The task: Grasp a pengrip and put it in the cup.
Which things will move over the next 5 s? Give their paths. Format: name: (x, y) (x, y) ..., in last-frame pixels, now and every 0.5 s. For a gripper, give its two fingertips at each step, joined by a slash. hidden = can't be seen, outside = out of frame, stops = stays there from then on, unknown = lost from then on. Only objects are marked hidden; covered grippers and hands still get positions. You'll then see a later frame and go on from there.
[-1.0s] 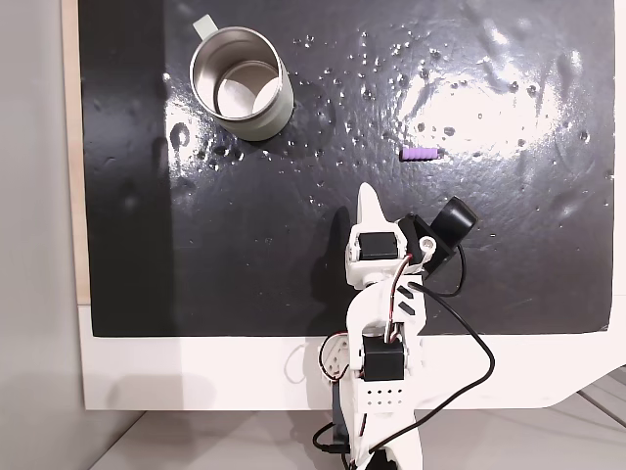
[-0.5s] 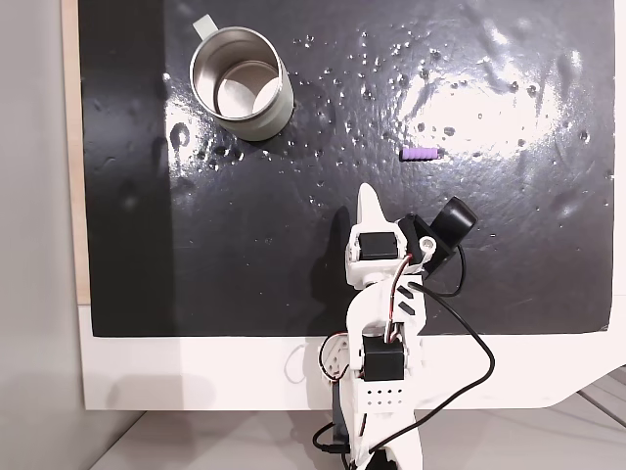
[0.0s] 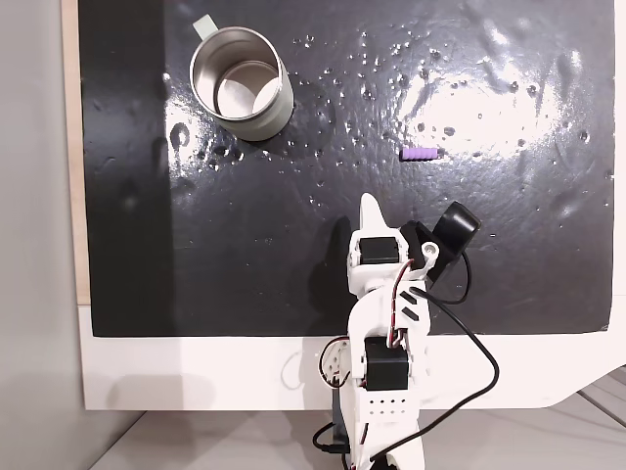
purple pen grip: (420, 154) (420, 154) (420, 154) (420, 154) (420, 154) (420, 154) (421, 150) (426, 141) (430, 132) (424, 117) hidden
gripper: (377, 198)/(377, 198) (402, 186)/(402, 186) (436, 177)/(437, 161) (433, 186)/(434, 128) (431, 172)/(434, 122) (430, 162)/(432, 122) (423, 159)/(424, 151) (425, 146)/(425, 145) (440, 138)/(440, 136) (421, 104)/(421, 102) (293, 78)/(293, 76)

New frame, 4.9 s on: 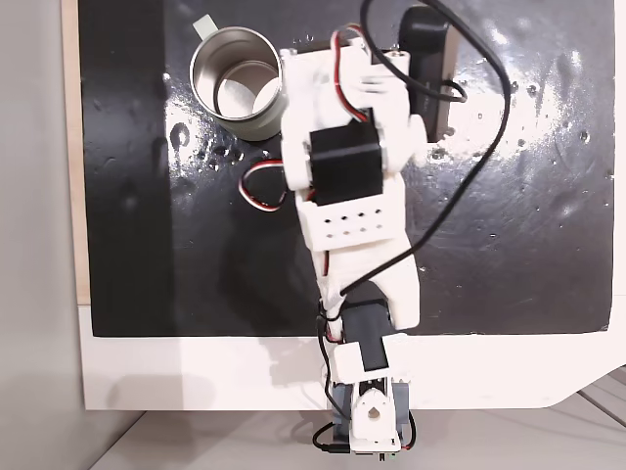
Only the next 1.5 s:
gripper: (318, 76)/(318, 74) (243, 73)/(242, 72) (231, 76)/(199, 2) (233, 76)/outside

